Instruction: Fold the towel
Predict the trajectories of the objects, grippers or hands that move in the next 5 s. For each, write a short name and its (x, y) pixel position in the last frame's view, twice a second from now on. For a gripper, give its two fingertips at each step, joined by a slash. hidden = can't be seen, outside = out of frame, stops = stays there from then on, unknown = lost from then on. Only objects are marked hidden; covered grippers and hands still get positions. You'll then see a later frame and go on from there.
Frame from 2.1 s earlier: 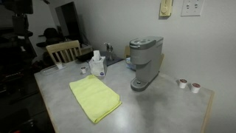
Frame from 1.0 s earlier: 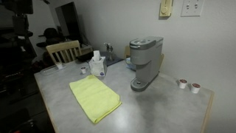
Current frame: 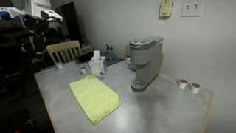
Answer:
gripper: (41, 58)/(39, 51) (41, 58)/(40, 51) (64, 64)/(61, 57) (74, 68)/(69, 61) (74, 68)/(69, 61) (76, 69)/(70, 64) (81, 72)/(74, 67) (82, 78)/(76, 73) (82, 79)/(76, 74) (82, 81)/(76, 76) (83, 83)/(77, 79)

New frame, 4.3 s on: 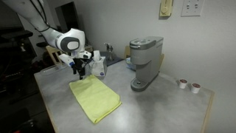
yellow towel: (95, 98) (95, 98) (95, 98) (95, 98) (95, 98) (94, 97) (92, 96) (91, 96) (88, 94) (86, 93) (86, 93)
gripper: (81, 79)/(75, 74) (83, 83)/(76, 78) (83, 83)/(77, 78) (82, 81)/(76, 77) (80, 82)/(74, 77) (81, 82)/(76, 78) (80, 81)/(78, 79) (79, 80)/(79, 80) (76, 79)/(76, 79) (72, 79)/(72, 79) (71, 80)/(71, 80)

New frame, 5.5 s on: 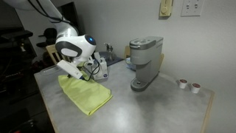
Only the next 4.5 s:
yellow towel: (84, 92) (84, 92) (87, 96) (89, 96) (90, 97) (91, 98) stops
gripper: (70, 77)/(69, 77) (69, 77)/(69, 77) (74, 84)/(74, 84) (85, 86)/(84, 85) (89, 83)/(88, 83) (91, 88)/(90, 88) (94, 94)/(94, 93) (97, 94)/(92, 90) (87, 89)/(79, 82) (85, 88)/(76, 81)

